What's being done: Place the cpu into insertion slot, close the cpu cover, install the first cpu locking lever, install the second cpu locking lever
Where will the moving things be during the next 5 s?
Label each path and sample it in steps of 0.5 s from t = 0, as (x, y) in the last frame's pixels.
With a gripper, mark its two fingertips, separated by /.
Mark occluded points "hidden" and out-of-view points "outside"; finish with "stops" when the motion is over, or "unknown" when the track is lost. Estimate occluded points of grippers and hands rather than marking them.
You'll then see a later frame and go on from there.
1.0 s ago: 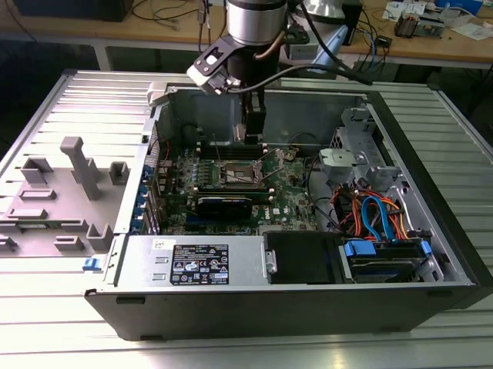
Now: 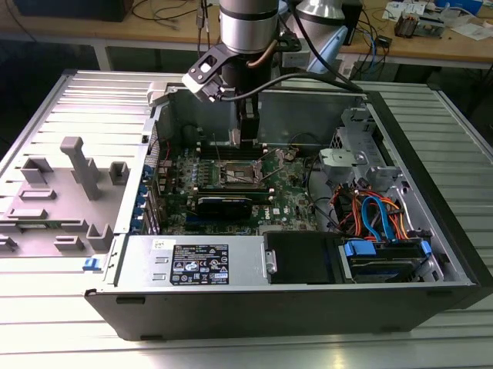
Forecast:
silver CPU chip: (243, 138) (243, 138) (243, 139) (243, 140) (243, 141) (243, 141) (243, 142) (243, 143) (243, 145) (243, 147) (243, 149)
gripper: (246, 148)/(243, 131) (246, 148)/(244, 132) (246, 149)/(244, 133) (246, 150)/(244, 133) (246, 150)/(244, 134) (246, 151)/(244, 134) (246, 151)/(244, 135) (246, 152)/(244, 136) (246, 154)/(244, 138) (246, 156)/(244, 140) (248, 158)/(246, 141)

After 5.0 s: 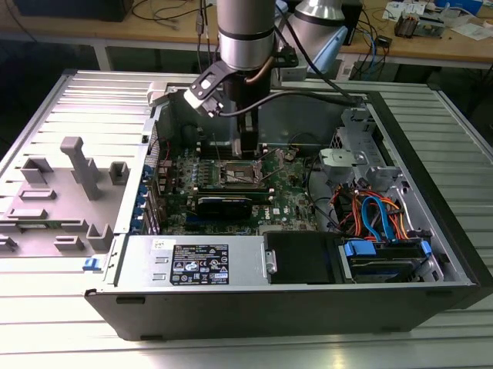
silver CPU chip: (243, 149) (243, 151) (243, 153) (243, 155) (243, 157) (243, 158) stops
gripper: (248, 158)/(246, 141) (249, 159)/(247, 142) (248, 160)/(247, 144) (247, 162)/(246, 146) (247, 166)/(245, 150) (247, 168)/(245, 151) stops

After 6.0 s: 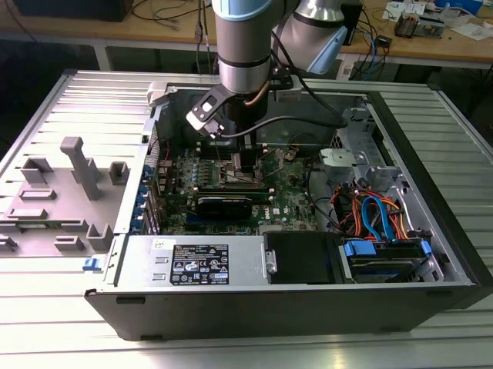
gripper: (247, 171)/(245, 155) (246, 171)/(245, 155) (246, 171)/(245, 155) (246, 172)/(244, 157) (245, 174)/(244, 158) (244, 176)/(243, 160) (242, 178)/(241, 162) stops

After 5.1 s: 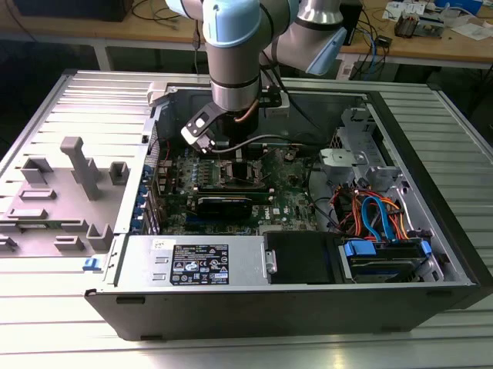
gripper: (240, 181)/(240, 165) (240, 181)/(240, 166) (240, 182)/(240, 167) (240, 182)/(240, 167) (240, 183)/(240, 165) (240, 183)/(240, 165) (240, 182)/(240, 163) (240, 178)/(240, 160) (240, 175)/(239, 159) (239, 167)/(239, 164) (239, 165)/(239, 165)

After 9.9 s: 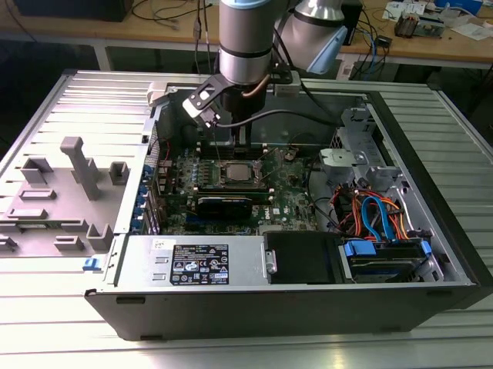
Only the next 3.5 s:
gripper: (239, 157)/(239, 157) (239, 156)/(239, 156) (240, 155)/(239, 155) (240, 153)/(240, 153) (240, 152)/(240, 151) (240, 151)/(240, 151) (240, 149)/(240, 149) (240, 147)/(240, 146)

